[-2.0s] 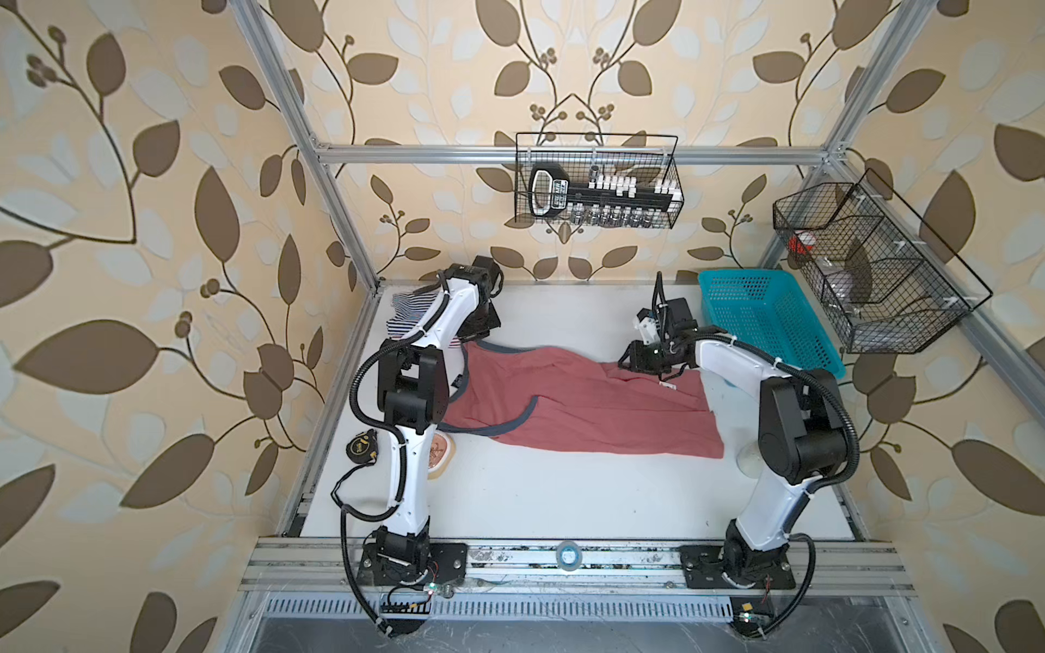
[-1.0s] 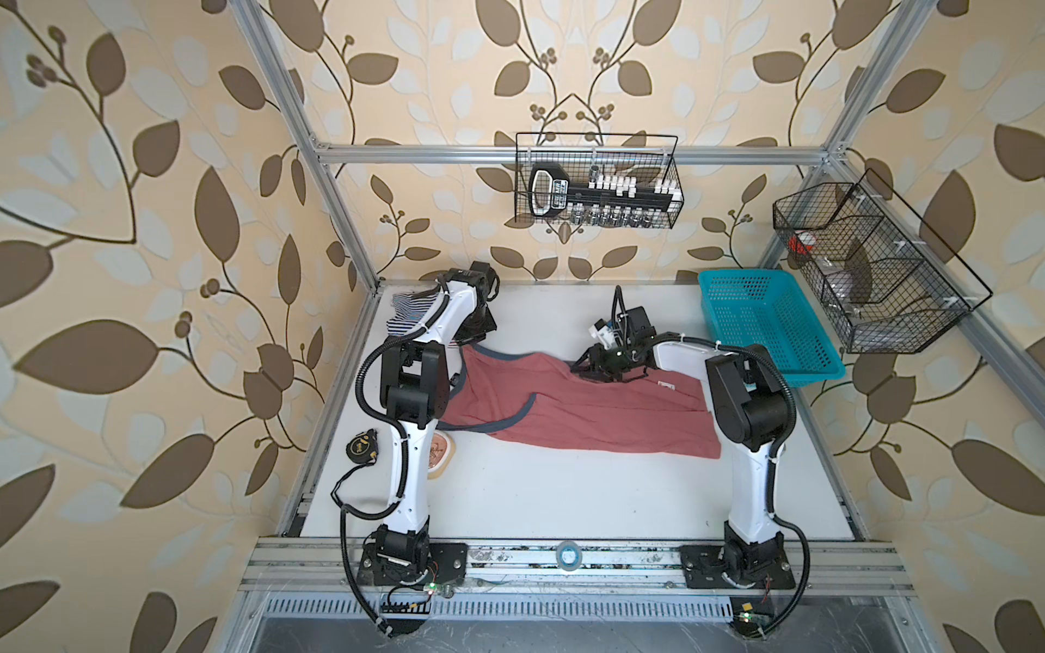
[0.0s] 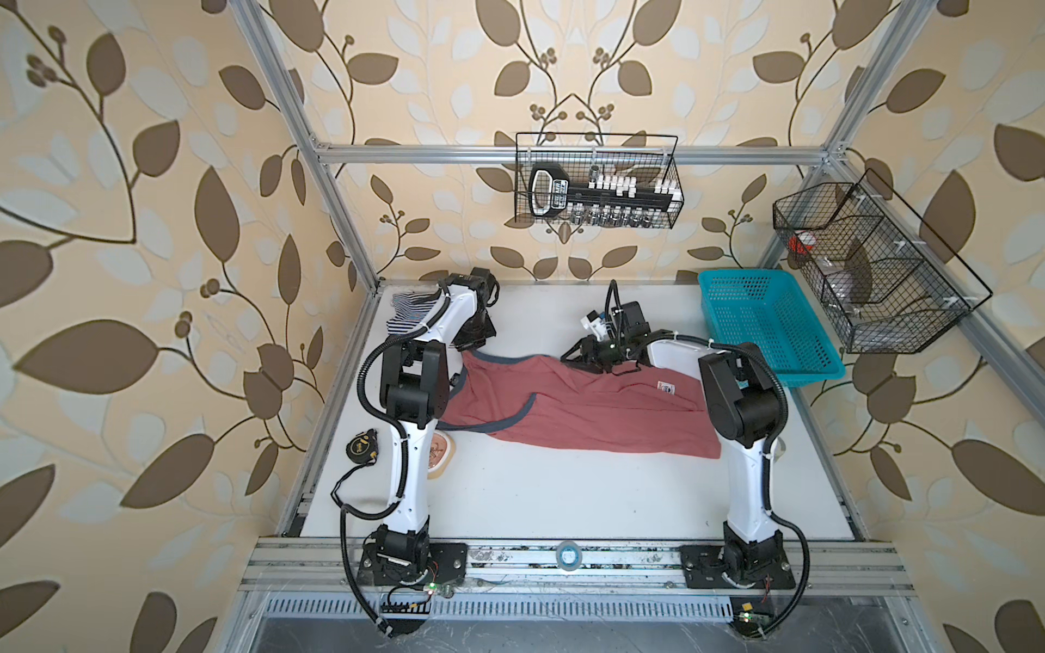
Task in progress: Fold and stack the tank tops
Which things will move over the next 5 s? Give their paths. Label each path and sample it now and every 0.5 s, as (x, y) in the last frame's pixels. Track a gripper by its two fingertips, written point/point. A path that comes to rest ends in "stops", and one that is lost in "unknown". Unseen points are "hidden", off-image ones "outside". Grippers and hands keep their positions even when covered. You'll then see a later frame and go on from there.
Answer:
robot's left gripper: (471, 349)/(473, 348) (471, 349)/(473, 349) (471, 350)/(473, 350) (471, 350)/(473, 350) (471, 350)/(473, 350) (465, 356)/(478, 352) (463, 350)/(477, 346) (461, 350)/(475, 346) (460, 350)/(474, 347) (464, 343)/(473, 341) (517, 373)/(525, 371)
robot's right gripper: (562, 359)/(569, 364) (559, 365)/(566, 371) (552, 351)/(554, 354) (553, 365)/(553, 366) (550, 381)/(551, 381) (555, 397)/(563, 392) (553, 372)/(559, 372) (536, 370)/(540, 371) (533, 399)/(534, 400) (561, 363)/(564, 364) (601, 380)/(607, 381)

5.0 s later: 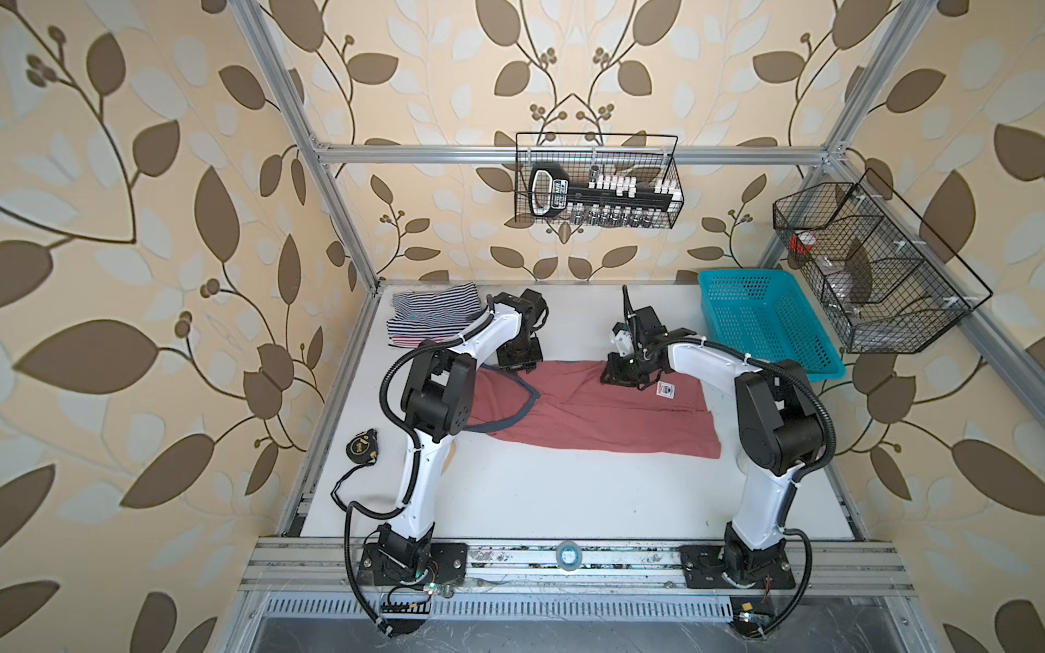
robot's left gripper: (517, 372)/(525, 371) (515, 377)/(523, 376) (527, 361)/(534, 361) (580, 331)/(583, 330) (609, 330)/(617, 327) (549, 252)/(560, 244) (540, 339)/(541, 339) (545, 376)/(545, 376) stops
robot's right gripper: (601, 380)/(607, 380) (610, 389)/(617, 389) (608, 403)/(616, 403) (586, 425)/(594, 426) (571, 430)/(580, 432) (594, 362)/(604, 367) (593, 333)/(603, 337) (591, 306)/(604, 308) (588, 303)/(601, 304) (596, 308)/(596, 308) (613, 299)/(613, 299)

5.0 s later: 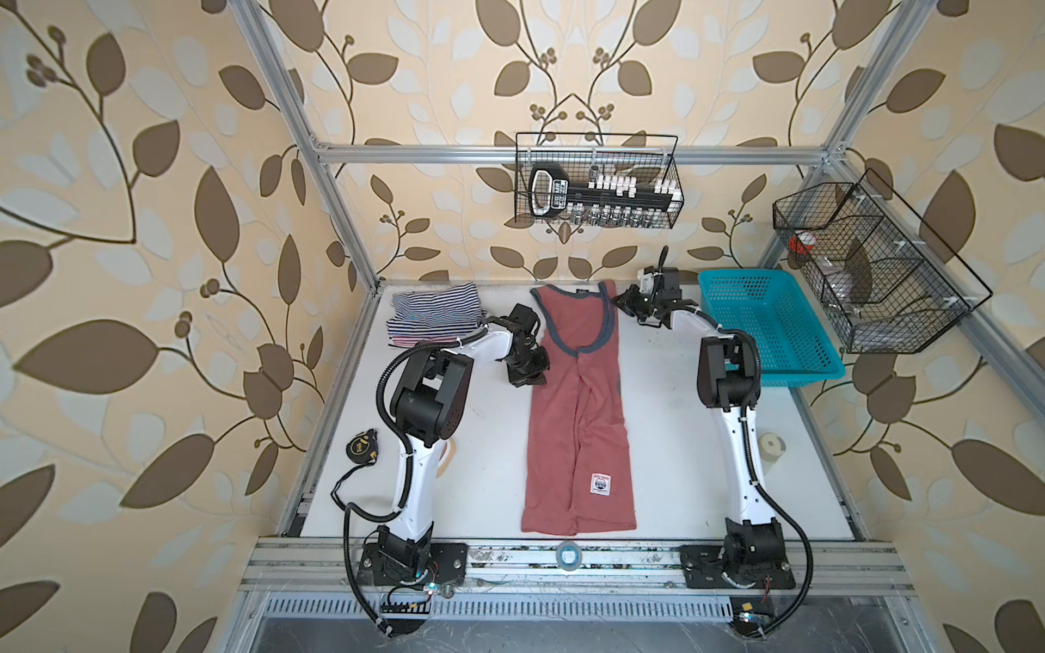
red tank top with dark trim: (576, 411) (579, 411) (580, 411) (581, 411) (581, 411) (581, 411) (581, 411) (581, 412) (581, 408) (578, 379) (576, 366)
robot's left gripper: (547, 383)/(547, 383) (546, 382)/(547, 382) (540, 351)/(552, 346) (510, 443)/(528, 441) (521, 492)/(543, 492) (533, 506)/(555, 505) (536, 517)/(558, 515) (542, 530)/(547, 529) (533, 519)/(533, 519) (529, 438)/(530, 437) (536, 379)/(536, 379)
robot's right gripper: (613, 299)/(613, 299) (620, 286)/(621, 287) (626, 305)/(630, 313) (601, 392)/(614, 394) (624, 487)/(645, 485) (635, 499)/(658, 500) (630, 505)/(650, 507) (636, 516)/(637, 516) (638, 513)/(638, 513) (637, 443)/(637, 443) (629, 384)/(630, 384)

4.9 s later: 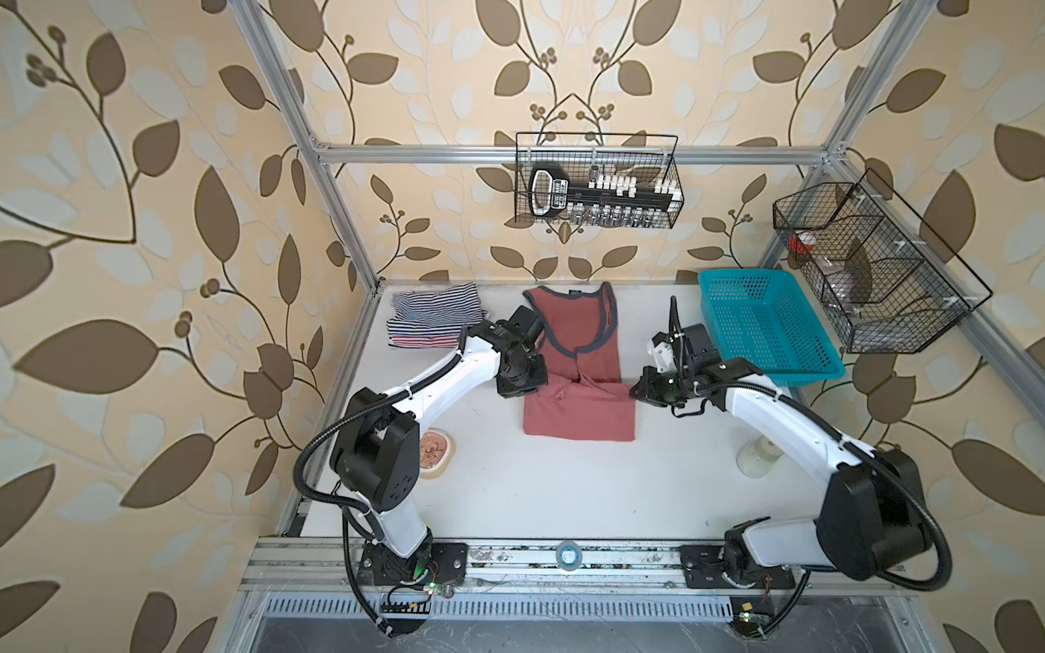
red tank top with dark trim: (576, 367) (576, 359) (576, 356) (576, 356) (576, 356) (576, 356) (576, 357) (571, 379) (564, 408) (560, 397) (559, 384)
robot's left gripper: (533, 390)/(534, 390) (540, 364)/(540, 364) (541, 351)/(553, 346) (535, 337)/(547, 329) (513, 388)/(531, 382) (516, 409)/(534, 402) (523, 415)/(539, 408) (532, 431)/(532, 431) (518, 481)/(518, 481) (514, 444)/(515, 444) (512, 394)/(513, 394)
robot's right gripper: (631, 394)/(632, 394) (622, 363)/(623, 363) (618, 355)/(624, 359) (623, 336)/(629, 343) (620, 391)/(637, 397) (616, 416)/(633, 422) (618, 418)/(624, 421) (618, 437)/(618, 437) (617, 477)/(617, 477) (619, 440)/(619, 440) (615, 389)/(615, 389)

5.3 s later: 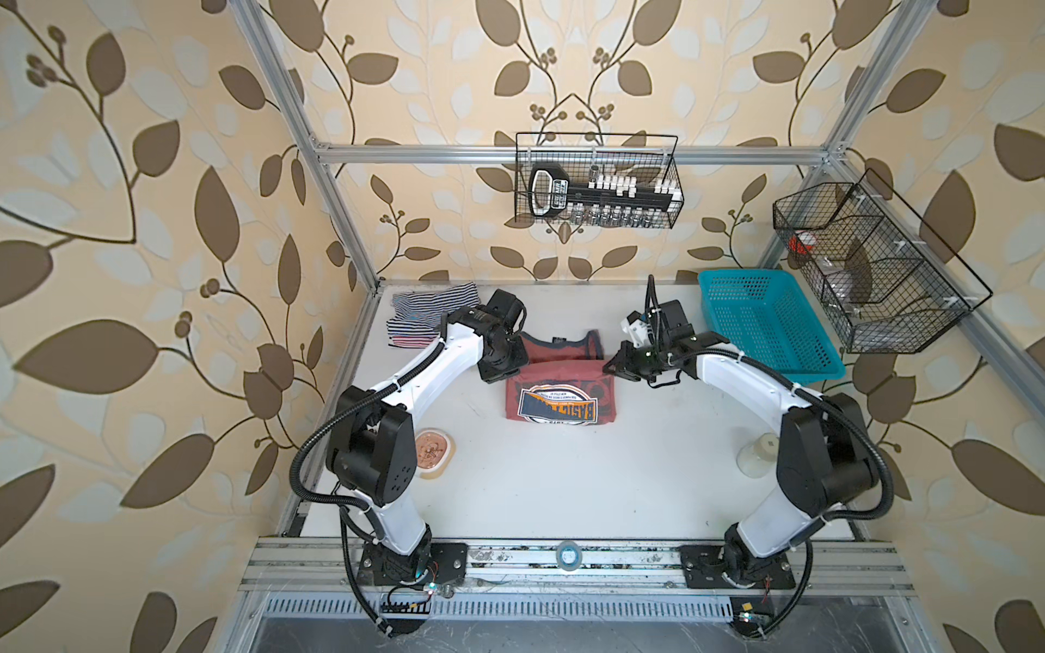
red tank top with dark trim: (560, 382) (559, 373) (558, 368) (558, 367) (558, 367) (557, 367) (557, 367) (558, 369) (529, 335) (496, 325) (473, 307)
robot's left gripper: (514, 373)/(515, 372) (517, 353)/(517, 353) (511, 340)/(522, 332) (489, 340)/(503, 329) (508, 366)/(527, 355) (518, 358)/(538, 348) (539, 356)/(545, 354) (536, 350)/(537, 349) (523, 309)/(525, 308) (493, 295)/(494, 295) (475, 273)/(477, 272)
robot's right gripper: (604, 370)/(605, 370) (599, 345)/(599, 345) (599, 333)/(604, 340) (604, 325)/(613, 336) (603, 356)/(617, 364) (584, 356)/(598, 363) (569, 355)/(581, 362) (599, 364)/(614, 373) (624, 365)/(640, 375) stops

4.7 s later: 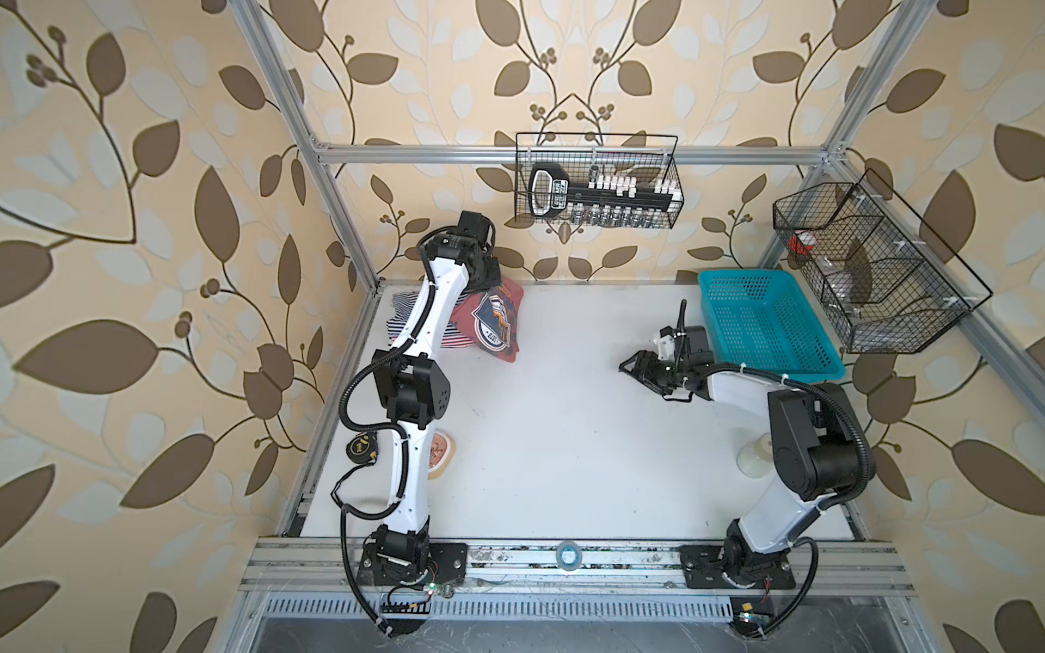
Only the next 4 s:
red tank top with dark trim: (487, 315) (464, 302) (445, 300) (439, 304) stops
robot's left gripper: (486, 285)/(488, 284) (459, 268)/(462, 268) (425, 270)/(427, 270) (403, 294)/(419, 286) (362, 286)/(395, 268) (384, 308)/(426, 293) (386, 390)/(425, 373) (395, 381)/(433, 369) (401, 392)/(438, 382)
robot's right gripper: (620, 367)/(636, 377) (618, 369)/(634, 379) (616, 374)/(631, 384) (607, 376)/(623, 386) (615, 370)/(634, 379) (691, 347)/(732, 351) (685, 391)/(725, 394) (681, 384)/(719, 385) (678, 382)/(717, 382)

